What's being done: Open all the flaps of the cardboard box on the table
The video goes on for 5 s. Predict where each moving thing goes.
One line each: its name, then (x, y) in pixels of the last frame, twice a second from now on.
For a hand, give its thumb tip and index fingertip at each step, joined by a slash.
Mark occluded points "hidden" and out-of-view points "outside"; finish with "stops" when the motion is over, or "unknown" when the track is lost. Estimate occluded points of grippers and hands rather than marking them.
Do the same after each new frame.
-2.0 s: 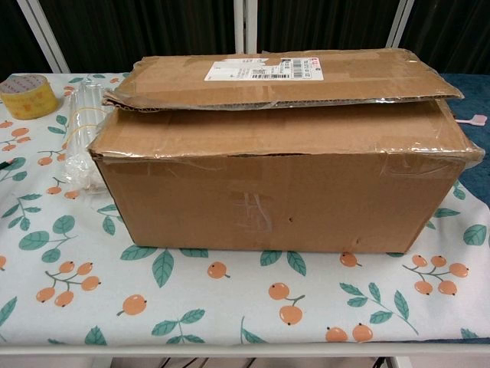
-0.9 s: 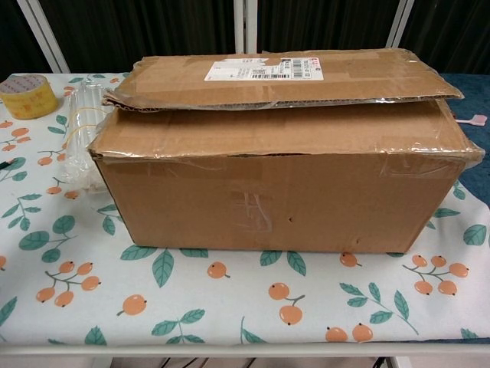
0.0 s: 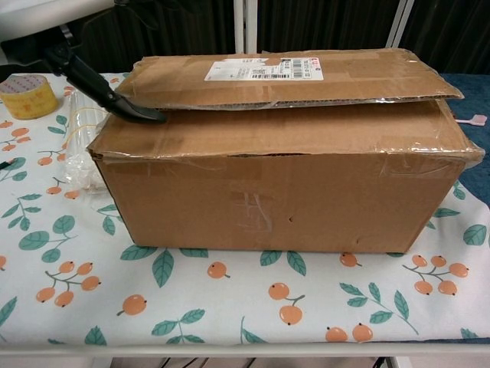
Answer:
left robot hand: (166, 118)/(198, 9) (193, 122)/(226, 11) (189, 78)/(219, 1) outside outside outside (191, 32)/(222, 32) (196, 56)/(221, 63) (205, 50)/(225, 58) (210, 41)/(228, 48) outside

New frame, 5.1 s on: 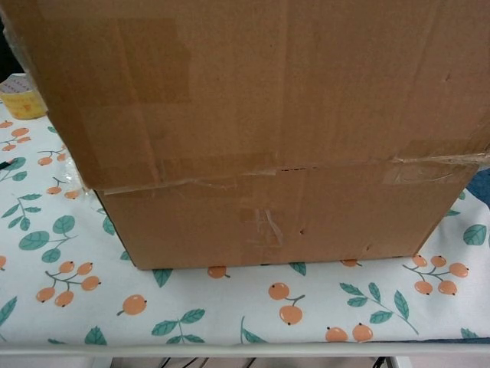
brown cardboard box: (283, 159) (284, 167) (285, 176) (285, 176) (287, 177) (302, 182) stops
right robot hand: outside outside outside (423, 27)/(350, 81) (317, 75)/(294, 156) (338, 62)/(331, 120) (410, 22)/(397, 30) outside outside outside (328, 121)/(235, 23)

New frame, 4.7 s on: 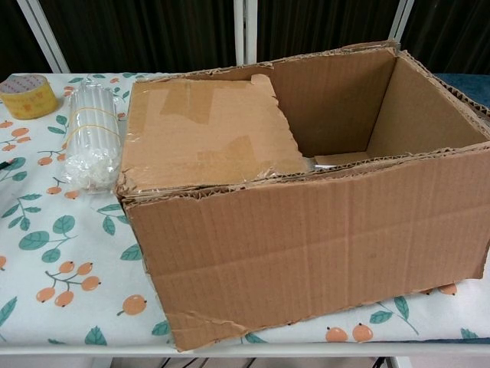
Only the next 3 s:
brown cardboard box: (303, 182) (303, 182) (303, 182) (296, 182) (289, 184) stops
right robot hand: outside (328, 121)/(235, 23) (297, 150)/(214, 67) (282, 116)/(191, 8) (218, 27)/(172, 0) (32, 6)/(8, 0) outside

